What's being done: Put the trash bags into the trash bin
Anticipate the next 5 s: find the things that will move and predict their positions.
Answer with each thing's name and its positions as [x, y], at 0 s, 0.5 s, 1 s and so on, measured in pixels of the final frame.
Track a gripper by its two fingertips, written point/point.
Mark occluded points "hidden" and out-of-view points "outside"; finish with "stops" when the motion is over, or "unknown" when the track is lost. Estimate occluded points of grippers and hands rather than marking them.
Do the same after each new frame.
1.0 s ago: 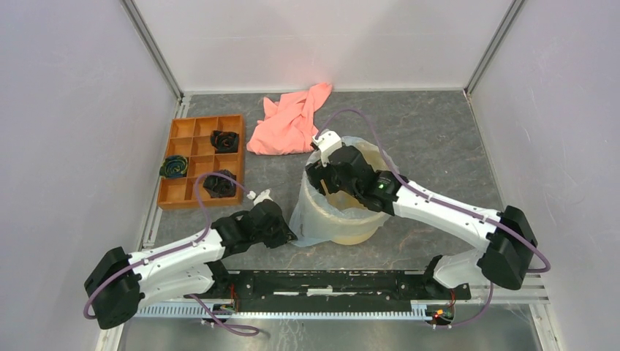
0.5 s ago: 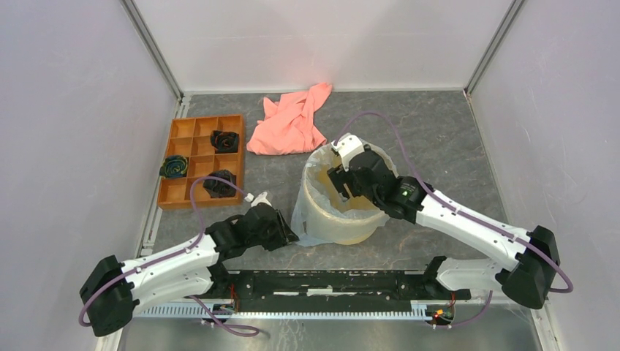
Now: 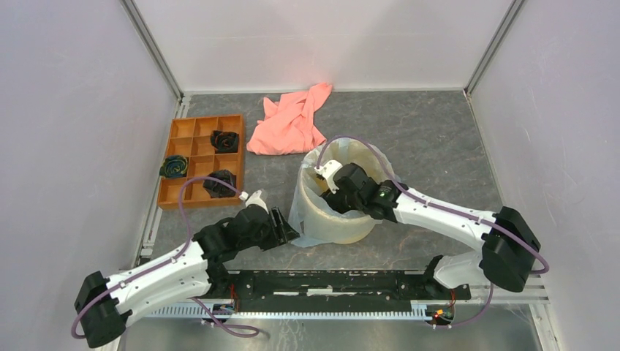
yellow bin with translucent bag liner: [342, 191] [342, 191] [341, 190] [341, 190] [341, 190] [345, 189] [376, 174] [406, 159] [436, 148] [438, 151] [457, 141]
robot's left gripper: [285, 239]/[298, 234] [279, 230]/[296, 225] [281, 228]/[298, 223] [280, 227]/[299, 221] [272, 226]/[293, 219] [280, 224]/[301, 219] [297, 203]/[318, 211] [338, 186]/[355, 201] [403, 180]/[418, 198] [375, 170]/[393, 185] [416, 150]/[434, 163]
robot's right gripper: [334, 213]/[347, 200] [341, 189]/[348, 181] [334, 213]/[337, 210] [330, 196]/[341, 185] [333, 215]/[343, 204] [333, 179]/[355, 159] [352, 180]/[377, 157] [372, 181]/[399, 158] [393, 178]/[425, 157] [401, 176]/[434, 157] [409, 178]/[443, 160]

